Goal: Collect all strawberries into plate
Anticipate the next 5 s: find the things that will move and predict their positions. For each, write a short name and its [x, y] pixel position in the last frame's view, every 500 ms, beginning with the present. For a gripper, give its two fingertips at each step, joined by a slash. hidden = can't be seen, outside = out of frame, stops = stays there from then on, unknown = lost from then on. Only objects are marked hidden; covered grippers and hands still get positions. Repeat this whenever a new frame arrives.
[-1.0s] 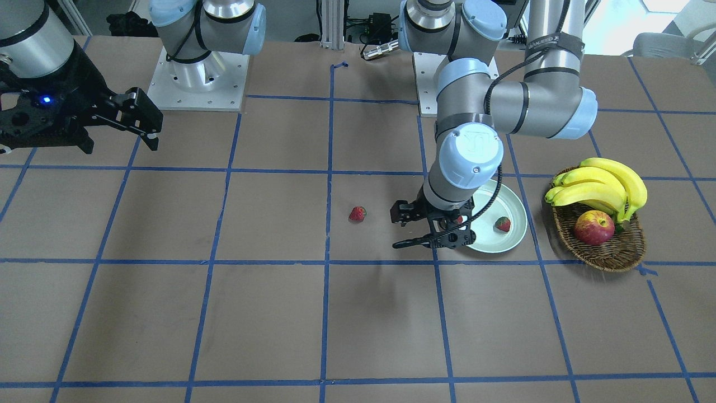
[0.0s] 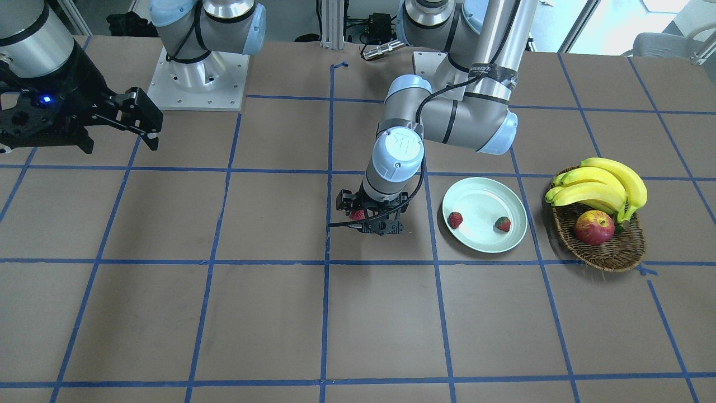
red strawberry: [358, 214] [358, 216] [389, 222] [424, 228] [453, 230] [475, 226] [487, 227] [489, 232] [492, 238] stops
robot's left gripper: [386, 212]/[350, 211] [375, 215]/[347, 214] [367, 217]/[353, 217] [402, 227]/[386, 228] [476, 230]/[461, 231] [494, 220]/[479, 221] [510, 218]/[476, 221] [532, 222]/[486, 226] [492, 197]/[441, 197] [480, 164]/[429, 161] [491, 151]/[439, 150]

